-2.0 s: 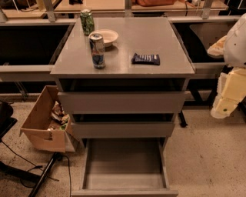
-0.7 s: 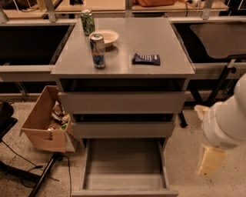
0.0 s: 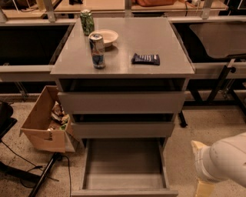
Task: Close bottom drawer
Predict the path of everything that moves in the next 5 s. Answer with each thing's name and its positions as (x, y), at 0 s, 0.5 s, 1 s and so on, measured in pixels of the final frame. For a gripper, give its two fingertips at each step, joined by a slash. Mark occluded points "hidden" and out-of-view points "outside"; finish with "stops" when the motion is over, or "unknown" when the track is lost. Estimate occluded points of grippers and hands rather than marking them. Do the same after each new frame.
white robot gripper with yellow fingers: (192, 142)/(198, 195) (190, 138)/(195, 195) (184, 144)/(188, 195) (175, 154)/(180, 195) (168, 165)/(172, 195) (165, 182)/(168, 195) (163, 189)/(165, 195) (163, 191)/(164, 195) (162, 192)/(163, 195) (160, 195)/(160, 195) (158, 195)/(158, 195)

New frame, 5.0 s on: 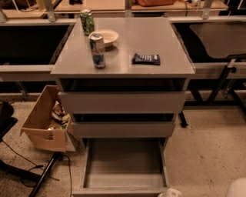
grey drawer: (125, 169) (125, 165) (124, 160) (124, 155) (124, 154) (124, 154) (124, 152) (124, 151) stops
white robot gripper with yellow fingers: (158, 195)/(158, 195) (155, 194)/(155, 195) (153, 183)/(153, 188) (150, 174)/(150, 179) (148, 172)/(148, 178) (146, 171)/(146, 177) (146, 167)/(146, 173) (146, 166)/(146, 172) (146, 165)/(146, 172) (146, 164)/(146, 172) (147, 162)/(146, 174)

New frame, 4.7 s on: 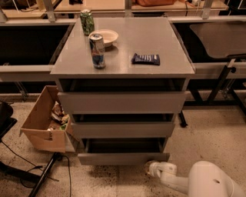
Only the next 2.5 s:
grey drawer: (124, 150) (124, 149) (123, 147) stops
white robot gripper with yellow fingers: (146, 164)/(146, 172) (147, 160)/(146, 175) (148, 157)/(146, 177) (147, 157)/(146, 177) (148, 168)/(146, 174) (153, 158)/(152, 163)

